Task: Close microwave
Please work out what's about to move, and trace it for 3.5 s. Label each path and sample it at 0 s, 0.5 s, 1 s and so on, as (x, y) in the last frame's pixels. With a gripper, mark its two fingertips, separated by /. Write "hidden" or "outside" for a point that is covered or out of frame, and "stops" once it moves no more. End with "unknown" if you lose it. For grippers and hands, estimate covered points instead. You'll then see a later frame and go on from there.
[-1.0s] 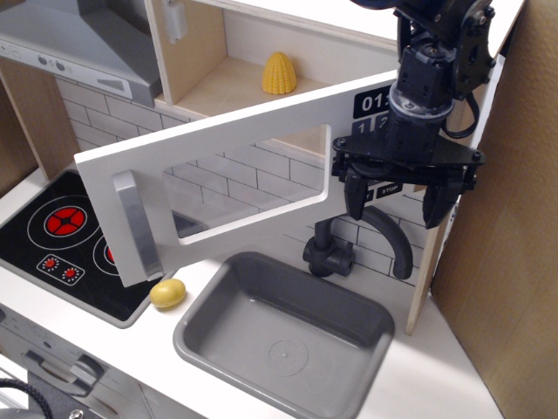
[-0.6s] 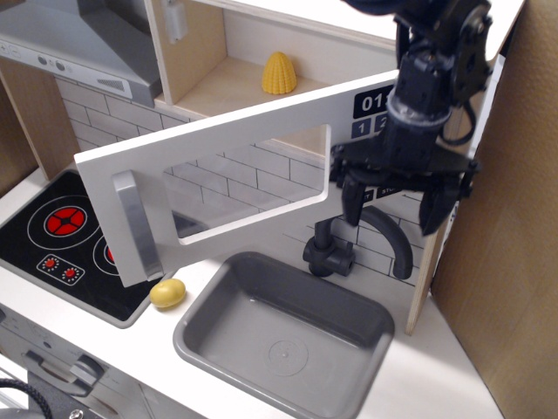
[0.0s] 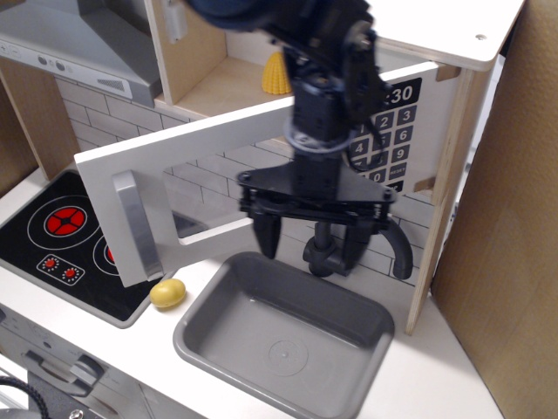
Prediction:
white microwave door: (265, 173) (265, 168) (269, 142) (279, 118) (291, 97) (302, 86) stops
black robot gripper: (269, 258)/(349, 269) (233, 240)/(311, 249) (233, 211)/(305, 219) (247, 188)/(315, 193) (258, 170)/(323, 172) (261, 163)/(326, 164) (256, 171)/(320, 172) (226, 202)/(296, 208)

